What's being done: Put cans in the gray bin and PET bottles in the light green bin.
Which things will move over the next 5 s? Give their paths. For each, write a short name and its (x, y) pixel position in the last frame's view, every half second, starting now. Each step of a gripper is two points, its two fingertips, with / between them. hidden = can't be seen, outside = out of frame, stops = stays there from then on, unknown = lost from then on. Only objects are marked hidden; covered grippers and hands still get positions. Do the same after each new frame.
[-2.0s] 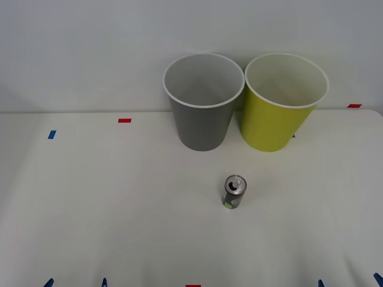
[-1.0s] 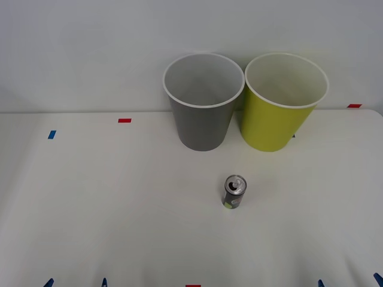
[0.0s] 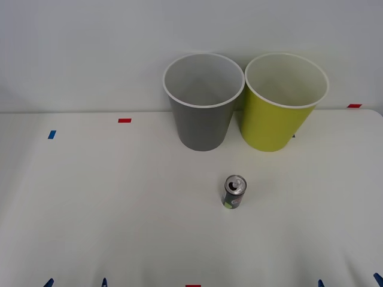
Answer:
black and green soda can: (234, 191) (234, 191) (234, 191) (234, 191) (234, 191) (234, 191) (234, 191) (234, 191) (236, 191) (239, 188) (241, 184)
robot's right gripper: (323, 282)/(374, 275) (323, 282)/(374, 275) (303, 280)/(350, 270) (260, 263)/(300, 242) (237, 237)/(273, 216) (225, 216)/(260, 197) (219, 198)/(253, 180) (216, 192)/(249, 175) (224, 187)/(243, 177) (233, 182)/(235, 181) (230, 180)/(233, 179)

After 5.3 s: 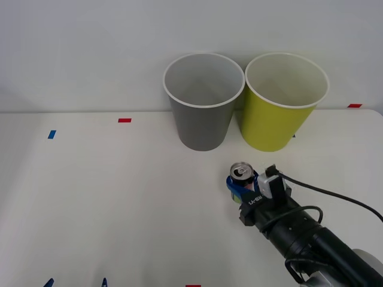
black and green soda can: (241, 182) (248, 169) (251, 139) (241, 97) (227, 63) (214, 46) (207, 45) (205, 48) hidden hidden hidden
robot's right gripper: (234, 172)/(236, 171) (243, 158)/(246, 157) (241, 127)/(244, 126) (228, 83)/(232, 81) (217, 45)/(221, 44) (205, 30)/(208, 29) (198, 32)/(201, 31) (196, 36)/(199, 35) (193, 33)/(206, 29) (182, 40)/(223, 28) (215, 51)/(262, 36)

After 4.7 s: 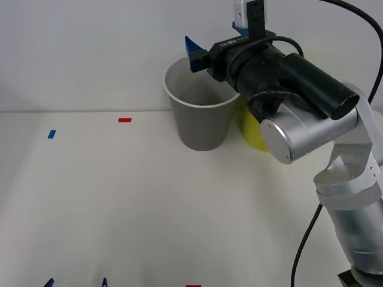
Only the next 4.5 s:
robot's right gripper: (186, 37)/(229, 24) (231, 64)/(278, 49) (266, 107)/(313, 93) (282, 137)/(330, 128) (279, 143)/(324, 132) (289, 189)/(333, 180) (297, 222)/(340, 213) (306, 247)/(351, 239) (313, 267)/(358, 259) (313, 266)/(358, 259)

